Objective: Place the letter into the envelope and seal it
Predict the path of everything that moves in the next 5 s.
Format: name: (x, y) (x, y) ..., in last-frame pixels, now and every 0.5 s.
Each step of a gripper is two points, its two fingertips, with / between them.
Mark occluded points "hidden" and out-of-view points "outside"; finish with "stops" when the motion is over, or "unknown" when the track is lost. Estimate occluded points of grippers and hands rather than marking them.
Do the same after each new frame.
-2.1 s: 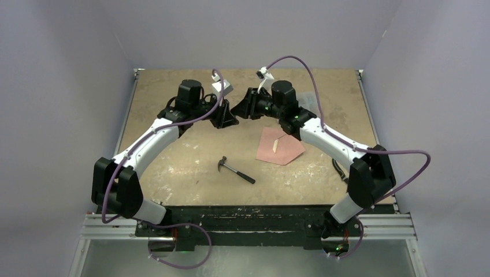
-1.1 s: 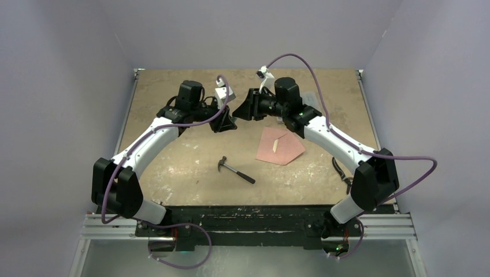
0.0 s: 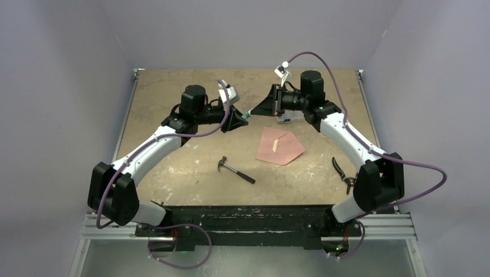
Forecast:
green and white glue stick: (243, 117) (238, 135) (238, 128) (239, 123) (240, 119) (243, 109) hidden hidden hidden (230, 93) (230, 92)
small white glue cap: (250, 112) (279, 87) hidden hidden hidden (310, 135) hidden hidden hidden hidden hidden
robot's left gripper: (245, 121)/(246, 124) (235, 144)/(236, 146) (239, 128)/(240, 130) (239, 128)/(241, 130) (240, 127)/(241, 128) (247, 112)/(248, 114) (249, 108)/(250, 110) (249, 109)/(251, 111) (245, 115)/(246, 116) (239, 102)/(241, 102) (238, 96)/(240, 96)
robot's right gripper: (254, 110)/(255, 109) (282, 81)/(283, 81) (311, 117)/(313, 118) (310, 134)/(312, 134) (306, 131)/(318, 134) (260, 106)/(271, 105) (242, 102)/(248, 100) (244, 97)/(244, 97) (235, 104)/(236, 104) (243, 113)/(251, 105) (231, 107)/(238, 103)

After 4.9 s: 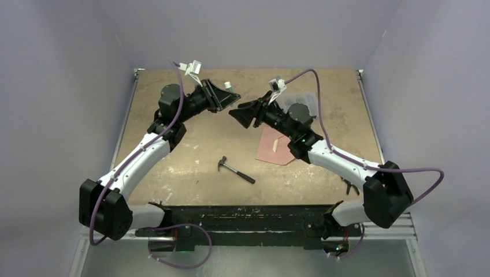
robot's right gripper: (231, 110)/(238, 105) (233, 102)/(233, 102) (233, 104)/(234, 104) (234, 107)/(234, 106) (232, 111)/(236, 105) (233, 108)/(235, 105) (236, 106)/(236, 105) (239, 107)/(238, 107) (247, 105)/(240, 107) (236, 93)/(245, 84) (233, 105)/(239, 96)

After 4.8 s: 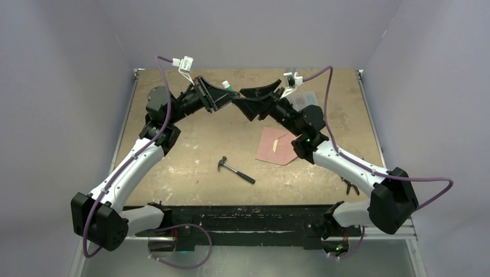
green and white glue stick: (230, 91) (231, 92) (232, 94) (228, 99) (226, 93) (226, 90) (228, 93) (229, 100) (226, 101) stops
robot's left gripper: (238, 93)/(239, 93) (238, 92)/(239, 92) (238, 93)/(239, 94) (235, 98)/(236, 100) (232, 89)/(233, 91) (234, 89)/(235, 89) (234, 90)/(235, 90) (237, 100)/(237, 101) (235, 103)/(236, 107) (229, 100)/(230, 104) (234, 98)/(235, 102)
robot's right gripper: (233, 98)/(240, 90) (234, 104)/(239, 98) (238, 104)/(238, 104) (235, 105)/(235, 105) (238, 110)/(231, 111) (230, 102)/(233, 92) (231, 100)/(232, 98) (236, 107)/(234, 107) (237, 105)/(232, 108) (236, 105)/(226, 112) (236, 101)/(226, 108)

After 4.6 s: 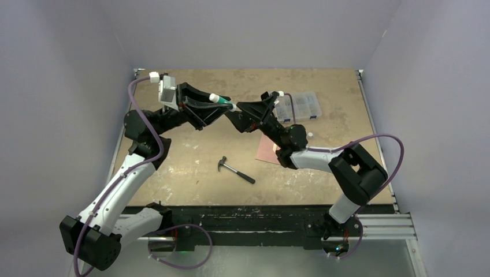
green and white glue stick: (223, 103) (224, 101) (225, 100) (227, 100) (231, 104) (235, 108) (235, 112) stops
robot's left gripper: (230, 99)/(231, 103) (234, 98)/(235, 102) (230, 95)/(232, 98) (233, 96)/(234, 99) (230, 91)/(236, 102) (228, 97)/(236, 107) (226, 97)/(232, 103) (227, 116)/(230, 113) (227, 114)/(227, 112) stops
robot's right gripper: (236, 103)/(226, 111) (236, 101)/(227, 108) (237, 99)/(227, 106) (233, 99)/(229, 101) (234, 101)/(232, 103) (238, 108)/(237, 109) (241, 109)/(240, 109) (236, 114)/(237, 113) (239, 115)/(239, 113) (238, 118)/(240, 112) (231, 118)/(233, 106)

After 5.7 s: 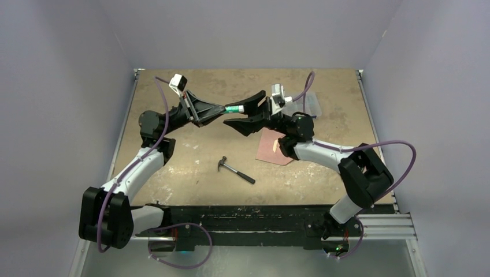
green and white glue stick: (232, 109) (232, 109) (234, 106) (241, 99) hidden hidden hidden hidden hidden hidden hidden
robot's left gripper: (225, 108)/(225, 108) (226, 109)/(225, 108) (226, 109)/(224, 107) (225, 115)/(227, 110) (253, 142)/(254, 141) (263, 150)/(264, 150) stops
robot's right gripper: (225, 119)/(226, 106) (222, 114)/(223, 106) (222, 110)/(223, 106) (238, 101)/(241, 98) (262, 138)/(266, 137) (266, 139)/(269, 139) (269, 140)/(273, 140) (270, 145)/(274, 145) (271, 143)/(274, 143) (271, 138)/(274, 139) (269, 145)/(273, 144)

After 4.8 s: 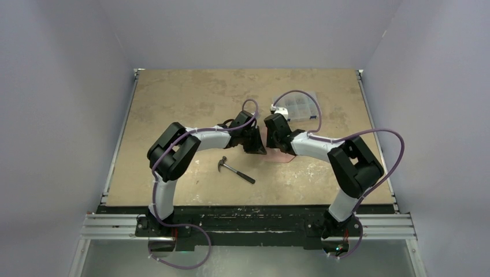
pink envelope: (280, 145) (280, 145) (281, 144) (281, 144) (282, 145) (282, 145) (284, 146) (285, 147) (286, 147) (275, 152) (267, 154)
robot's left gripper: (265, 153)/(265, 153) (265, 153)/(266, 153) (266, 152)/(266, 152) (266, 152)/(267, 152) (267, 152)/(267, 152) (267, 152)/(267, 152) (267, 151)/(267, 151) (267, 151)/(267, 151) (267, 151)/(268, 151) (257, 153)/(258, 153) (244, 152)/(246, 152)
robot's right gripper: (269, 141)/(273, 141) (270, 144)/(274, 144) (272, 136)/(275, 136) (270, 144)/(274, 144) (271, 146)/(275, 145) (273, 138)/(276, 139) (273, 142)/(277, 142) (275, 143)/(278, 143) (276, 136)/(280, 137) (285, 125)/(288, 126) (290, 130)/(293, 132)

